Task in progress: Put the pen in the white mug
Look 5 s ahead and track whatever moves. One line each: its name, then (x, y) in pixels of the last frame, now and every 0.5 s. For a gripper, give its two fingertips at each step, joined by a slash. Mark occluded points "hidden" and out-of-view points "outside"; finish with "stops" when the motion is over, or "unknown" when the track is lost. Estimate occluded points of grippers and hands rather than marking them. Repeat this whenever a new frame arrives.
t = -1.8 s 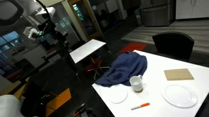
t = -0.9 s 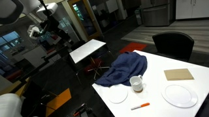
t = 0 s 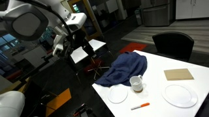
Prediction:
gripper: (98, 57)/(92, 49) (114, 75)/(109, 64) (126, 92)/(121, 79) (127, 98)/(122, 85) (127, 99)/(123, 86) (128, 107)/(125, 94) (133, 108)/(130, 96) (139, 110)/(136, 98) (143, 111)/(140, 102) (143, 109)/(142, 105) (144, 107)/(143, 106)

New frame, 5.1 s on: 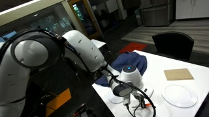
pen with orange cap: (142, 106) (143, 98) (139, 88) (134, 79) (132, 75) (132, 69) (133, 62) hidden hidden hidden hidden
gripper: (144, 107)/(144, 105) (147, 99)/(146, 97) (142, 89)/(141, 88) (137, 78)/(136, 76) (135, 76)/(134, 75) (134, 69)/(132, 68) (133, 62)/(131, 61) (132, 55)/(130, 55) (130, 56)/(128, 55) (131, 54)/(129, 54) (130, 58)/(128, 58)

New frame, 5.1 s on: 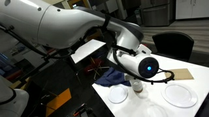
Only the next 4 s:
gripper: (129, 59)/(127, 59) (130, 62)/(128, 62) (133, 63)/(131, 64) (138, 68)/(136, 68) (139, 71)/(137, 71) (139, 74)/(136, 74) (142, 74)/(132, 75) (140, 66)/(129, 68) (133, 53)/(121, 56)

